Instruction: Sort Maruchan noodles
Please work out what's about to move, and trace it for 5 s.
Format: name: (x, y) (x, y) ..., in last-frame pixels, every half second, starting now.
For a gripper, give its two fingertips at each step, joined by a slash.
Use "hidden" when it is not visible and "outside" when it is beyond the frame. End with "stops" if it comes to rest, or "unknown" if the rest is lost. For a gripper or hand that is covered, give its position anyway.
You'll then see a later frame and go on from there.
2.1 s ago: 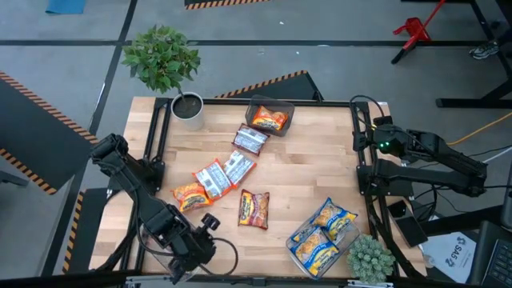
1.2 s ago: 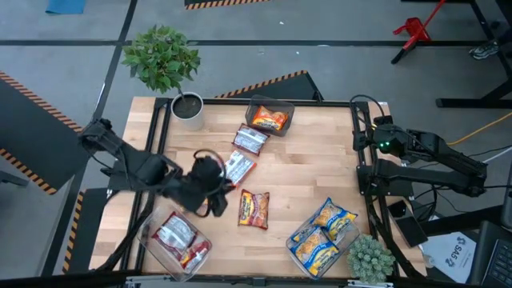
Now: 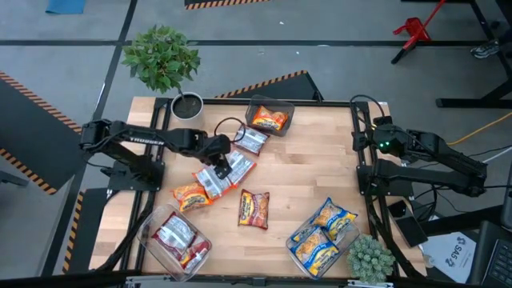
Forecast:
orange noodle packet: (214, 179) (214, 180) (216, 185) (218, 190) (222, 190) (230, 188) (244, 180) (266, 134) (273, 110) (273, 112) (272, 114)
robot's left gripper: (222, 158)/(228, 166) (208, 154)/(216, 162) (209, 173)/(216, 179) (213, 175)/(219, 181) (216, 182)/(218, 183) (224, 186)/(224, 186) (244, 175)/(244, 175) (262, 132)/(263, 132) (269, 105)/(269, 105) stops

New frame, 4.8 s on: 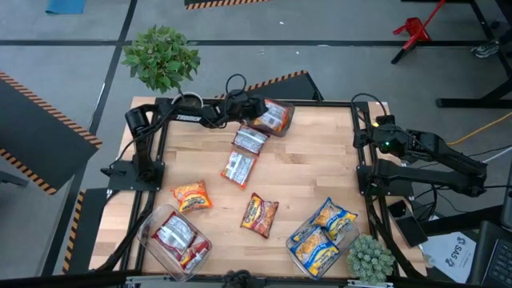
orange noodle packet: (239, 168) (239, 168) (239, 168) (239, 168) (239, 168) (240, 167) (241, 165) (241, 163) (242, 166) (249, 167) (265, 151)
robot's left gripper: (269, 110)/(269, 109) (265, 102)/(269, 101) (263, 97)/(268, 97) (277, 124)/(279, 128) (259, 170)/(261, 179) (244, 174)/(246, 187) (244, 176)/(246, 188) (244, 176)/(245, 188) (243, 180)/(243, 182) (254, 180)/(254, 180) (268, 159)/(268, 159)
robot's right gripper: (354, 129)/(367, 128) (354, 130)/(366, 129) (354, 130)/(367, 128) (354, 130)/(367, 129) (349, 136)/(361, 134) (341, 140)/(352, 137) stops

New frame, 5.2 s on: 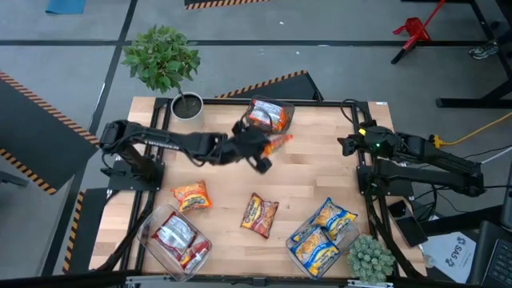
orange noodle packet: (272, 145) (277, 111) (280, 112) (280, 111) (281, 112) (281, 114) (282, 116) (283, 118) (283, 116) (286, 114) (286, 113)
robot's left gripper: (270, 142)/(270, 142) (271, 106)/(271, 106) (277, 104)/(277, 104) (279, 105)/(279, 105) (280, 104)/(280, 104) (282, 108)/(282, 108) (283, 107)/(283, 107) (284, 112)/(284, 112) (280, 106)/(282, 105) (290, 101)/(292, 101) (295, 120)/(294, 122)

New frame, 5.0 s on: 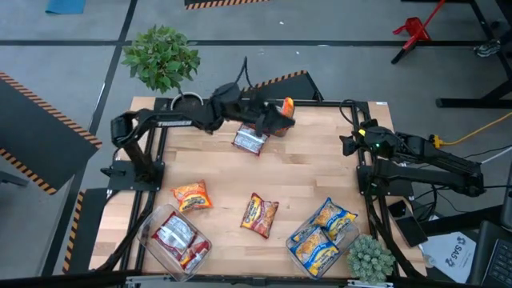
orange noodle packet: (192, 196) (192, 196) (192, 196) (192, 196) (193, 196) (197, 193) (211, 183) (228, 156) (247, 126) (265, 95) (268, 102)
robot's left gripper: (295, 120)/(294, 122) (263, 177)/(264, 181) (214, 186)/(217, 191) (192, 193)/(196, 200) (184, 193)/(190, 202) (187, 194)/(189, 198) (202, 190)/(202, 190) (233, 156)/(233, 156) (249, 113)/(249, 113) (261, 102)/(261, 102) (264, 106)/(264, 106)

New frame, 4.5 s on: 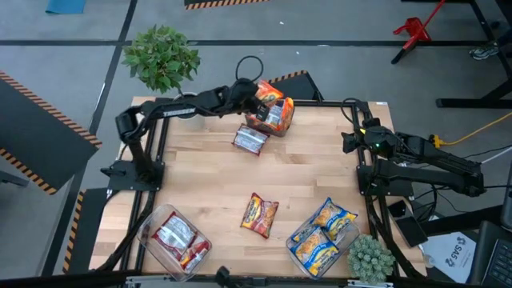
orange noodle packet: (265, 95) (268, 102) (270, 106) stops
robot's left gripper: (261, 102)/(261, 102) (264, 106)/(264, 106) (268, 113)/(270, 114) (268, 106)/(273, 108) (274, 107)/(274, 107) (273, 107)/(274, 107) (271, 133)/(273, 136) (262, 154)/(263, 160) (261, 151)/(262, 160) (255, 145)/(256, 157) (257, 145)/(258, 158)

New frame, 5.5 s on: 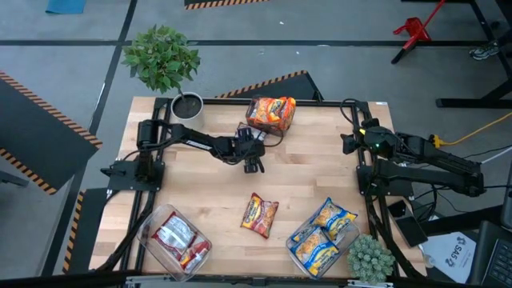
dark red and white noodle packet: (251, 138) (253, 138) (252, 157) (261, 179) (247, 187) (223, 216) (203, 240) (185, 229) (173, 225) (172, 231) (173, 233)
robot's left gripper: (254, 145)/(255, 156) (253, 150)/(253, 151) (255, 172)/(255, 172) (262, 182)/(262, 182) (249, 185)/(249, 185) (226, 205)/(226, 205) (198, 238)/(198, 238) (184, 225)/(184, 225) (165, 218)/(165, 218) (163, 228)/(164, 229) (164, 236)/(167, 243)

